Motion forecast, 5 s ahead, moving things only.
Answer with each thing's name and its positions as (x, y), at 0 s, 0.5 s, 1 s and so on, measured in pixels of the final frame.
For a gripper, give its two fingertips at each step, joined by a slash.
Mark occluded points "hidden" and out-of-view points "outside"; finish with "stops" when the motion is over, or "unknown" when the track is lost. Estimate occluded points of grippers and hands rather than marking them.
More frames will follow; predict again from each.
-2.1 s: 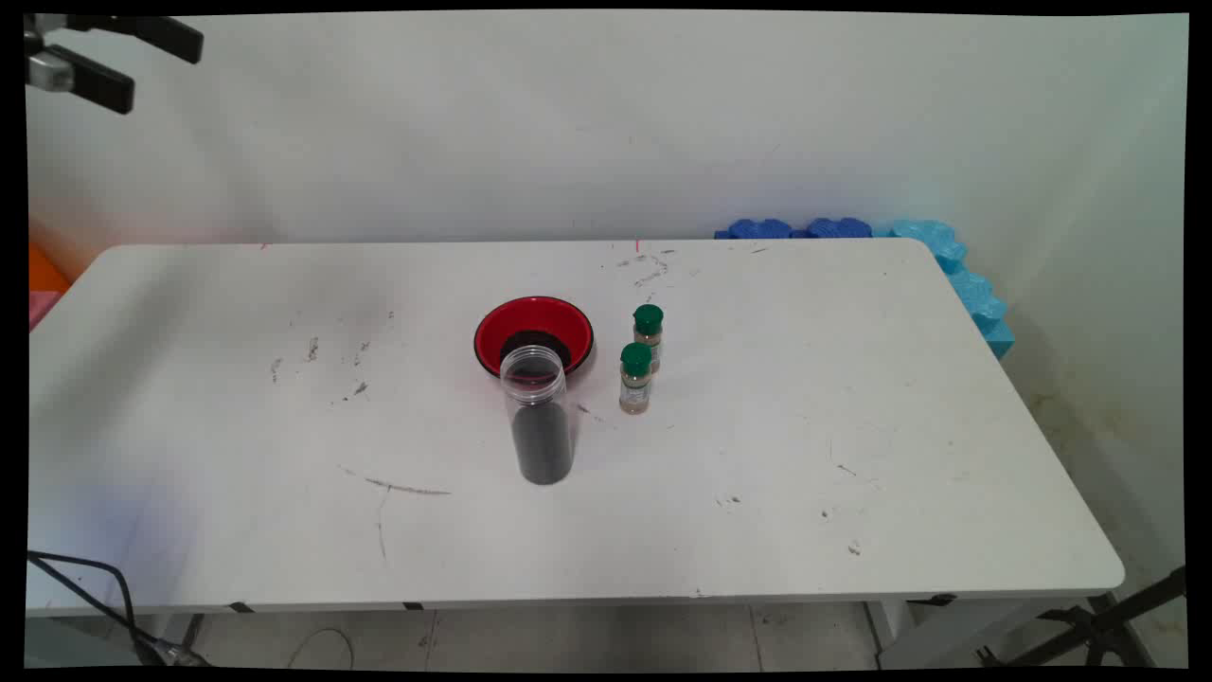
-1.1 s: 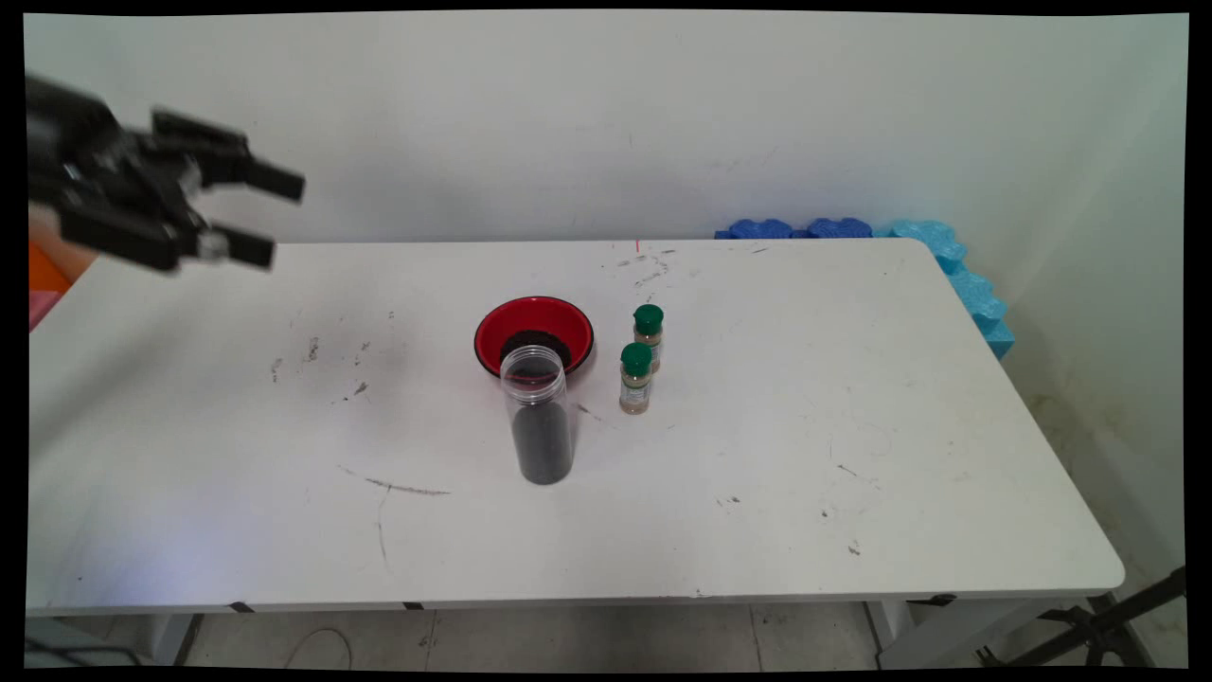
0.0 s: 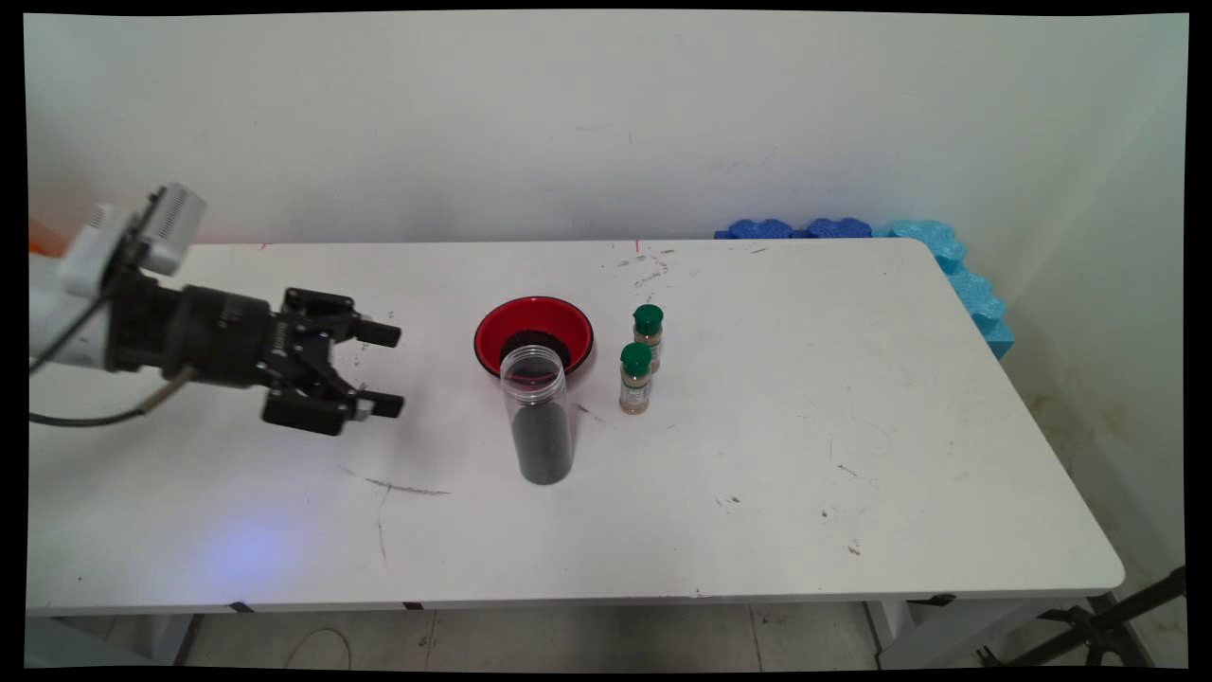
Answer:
clear plastic jar of dark grains: (538, 415) (538, 415) (538, 415) (538, 415) (538, 415) (538, 415) (540, 413) (532, 393) (514, 354) (501, 307) (500, 292)
black two-finger robot gripper: (400, 337)/(401, 407) (448, 360)/(460, 427) (487, 373)/(506, 437) (513, 380)/(534, 444) (528, 377)/(551, 441) (542, 377)/(562, 434) (551, 381)/(568, 421) (543, 361)/(558, 402) (529, 322)/(540, 361) (521, 275)/(527, 311) (521, 256)/(530, 280)

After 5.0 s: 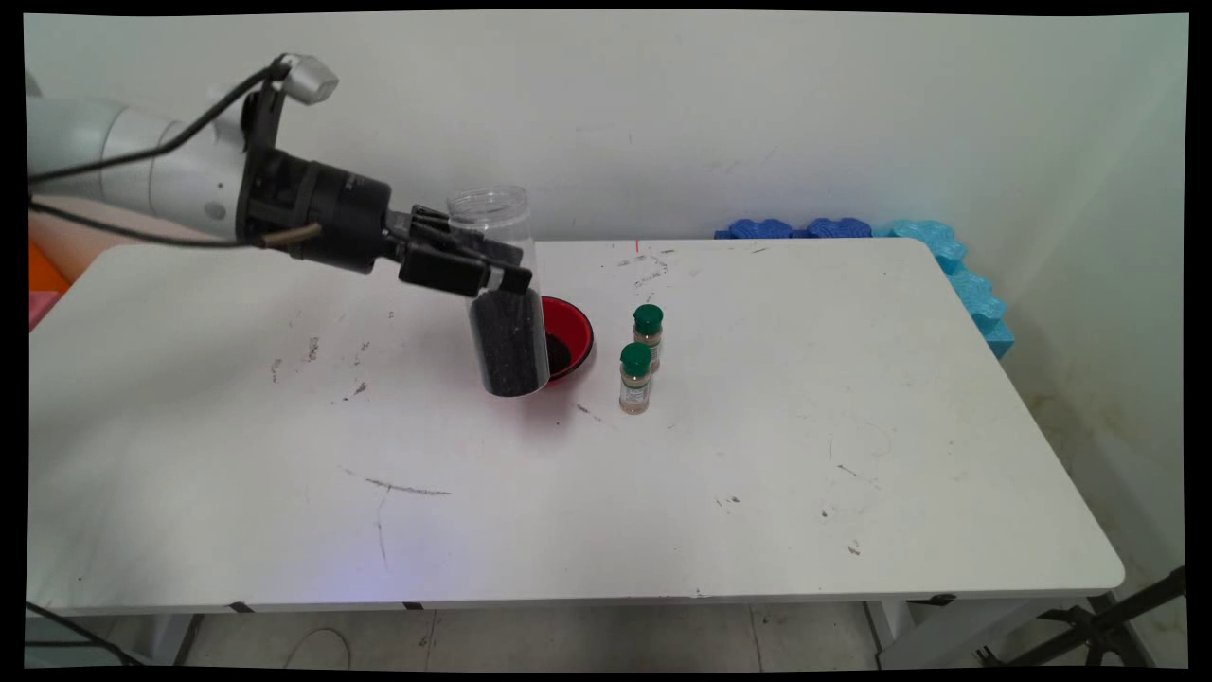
clear plastic jar of dark grains: (500, 292) (500, 284) (502, 287) (508, 296) (522, 308) (536, 319) (546, 326) (560, 329) (570, 325) (578, 318) (582, 308)
black two-finger robot gripper: (521, 256)/(530, 280) (524, 248)/(530, 258) (515, 264)/(530, 255) (510, 281)/(534, 254) (516, 293)/(543, 255) (523, 310)/(551, 264) (529, 326)/(557, 277) (539, 338)/(565, 286) (550, 339)/(572, 284) (558, 336)/(578, 279) (562, 330)/(581, 272)

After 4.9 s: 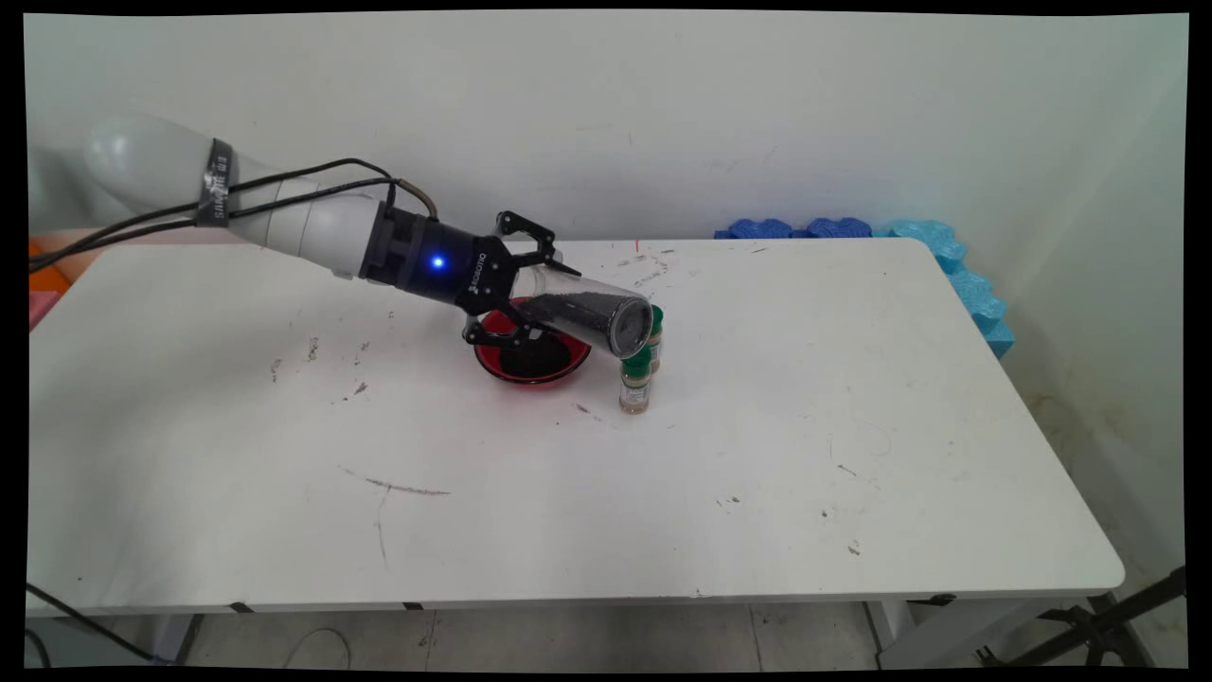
clear plastic jar of dark grains: (581, 311) (585, 300) (587, 297) (587, 295) (587, 293) (587, 290) (585, 288) (579, 289) (567, 290) (554, 286) (542, 277)
black two-finger robot gripper: (561, 332)/(581, 275) (566, 324)/(581, 266) (566, 321)/(582, 263) (566, 320)/(583, 263) (567, 319)/(584, 263) (568, 316)/(585, 259) (567, 312)/(585, 256) (563, 305)/(582, 252) (554, 294)/(574, 247) (544, 279)/(566, 241) (538, 263)/(560, 234)

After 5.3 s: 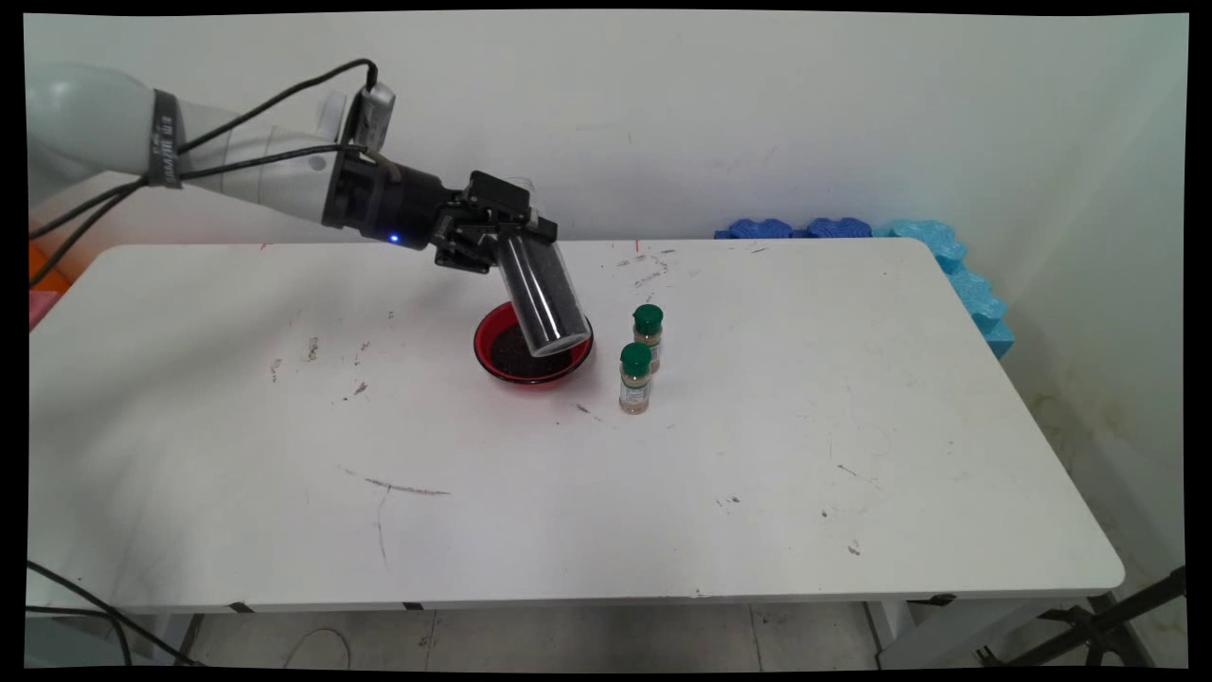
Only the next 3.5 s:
clear plastic jar of dark grains: (536, 271) (522, 258) (517, 252) (524, 277) (533, 314) (542, 350) (555, 376) (568, 402)
black two-finger robot gripper: (536, 252)/(557, 231) (531, 232)/(547, 227) (533, 219)/(545, 228) (540, 243)/(552, 264) (549, 280)/(560, 312) (558, 316)/(569, 358) (569, 344)/(582, 386) (581, 372)/(594, 413)

